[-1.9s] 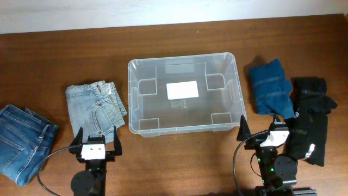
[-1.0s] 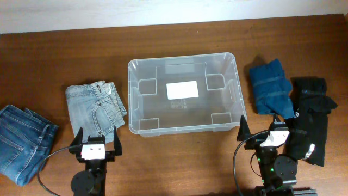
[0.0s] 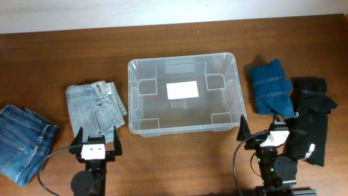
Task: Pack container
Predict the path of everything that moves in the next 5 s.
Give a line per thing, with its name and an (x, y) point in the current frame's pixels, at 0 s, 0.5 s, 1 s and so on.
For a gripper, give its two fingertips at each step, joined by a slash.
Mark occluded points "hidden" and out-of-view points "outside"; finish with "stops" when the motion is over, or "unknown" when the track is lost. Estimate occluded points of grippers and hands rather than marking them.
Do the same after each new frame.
robot's right gripper: (245, 116)/(274, 117) (245, 116)/(274, 117) (245, 116)/(274, 117) (242, 113)/(268, 112) (254, 98)/(283, 98) (276, 57)/(309, 67) (296, 60)/(323, 66) (288, 78)/(309, 83) (282, 80)/(301, 86) (279, 81)/(294, 86) (278, 82)/(289, 86)

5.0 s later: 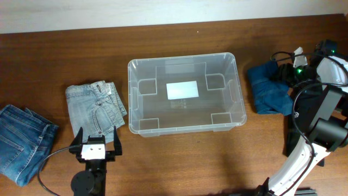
rolled teal-blue garment: (269, 89) (269, 89) (268, 90) (277, 75) (235, 68) (180, 77) (168, 88) (157, 99) (156, 100) (154, 102) (158, 103)
robot's right gripper: (278, 82)/(289, 86) (282, 84)/(284, 85) (282, 84)/(284, 85) (298, 61)/(299, 62) (238, 53)/(239, 53) (178, 64)/(179, 64) (164, 79)/(165, 79) (162, 85)/(163, 85) (161, 86)/(162, 86) (156, 91)/(166, 93) (155, 92)/(178, 91)

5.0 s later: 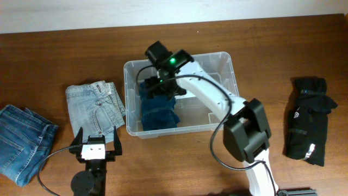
large black folded garment: (307, 134) (307, 134) (307, 134) (303, 130) (298, 126) (289, 119) (287, 119) (288, 119) (287, 119) (285, 116) (281, 98)
robot's right gripper: (155, 92)/(178, 91) (222, 62)/(252, 65) (313, 83)/(340, 103) (318, 125)/(330, 151) (286, 121)/(300, 144) (268, 110)/(286, 129) (310, 104)/(329, 128) (304, 116)/(320, 138) (293, 118)/(306, 140) (294, 120)/(300, 133) (295, 119)/(298, 124)

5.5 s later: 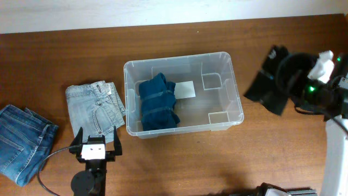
large black folded garment: (277, 81) (216, 66) (189, 90) (186, 95) (189, 97) (190, 99) (191, 101) (193, 103) stops
robot's right gripper: (282, 79)/(286, 81) (220, 67)/(224, 67) (194, 86)/(198, 86) (191, 92)/(195, 91) (194, 94)/(198, 95) (194, 95)/(198, 95) (191, 97)/(206, 98) (191, 92)/(213, 87) (193, 82)/(217, 76) (247, 61)/(276, 64) (309, 70)/(336, 86)

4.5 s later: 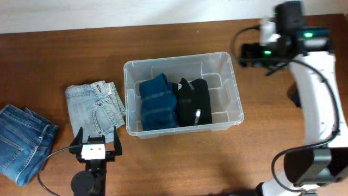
small black rolled garment: (313, 93) (313, 93) (313, 93) (313, 93) (312, 93) (309, 89) (301, 73) (264, 46) (218, 60) (212, 77) (212, 85)
robot's right gripper: (247, 61)/(276, 64) (309, 70)/(336, 86) (323, 74)/(347, 92) (322, 85)/(343, 101) (314, 96)/(329, 109) (316, 100)/(317, 101) (309, 79)/(310, 80) (259, 56)/(261, 56) (221, 69)/(224, 69) (220, 86)/(223, 86) (212, 92)/(223, 92)

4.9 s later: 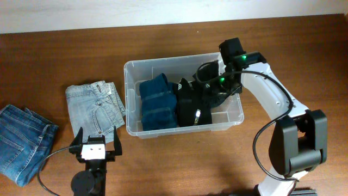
robot's right gripper: (216, 91)/(223, 92) (209, 79)/(230, 78) (217, 72)/(221, 71) (212, 87)/(216, 87) (216, 83)/(221, 83) (216, 98)/(222, 97) (213, 84)/(223, 83) (253, 57)/(284, 60) (299, 59)/(331, 70) stops

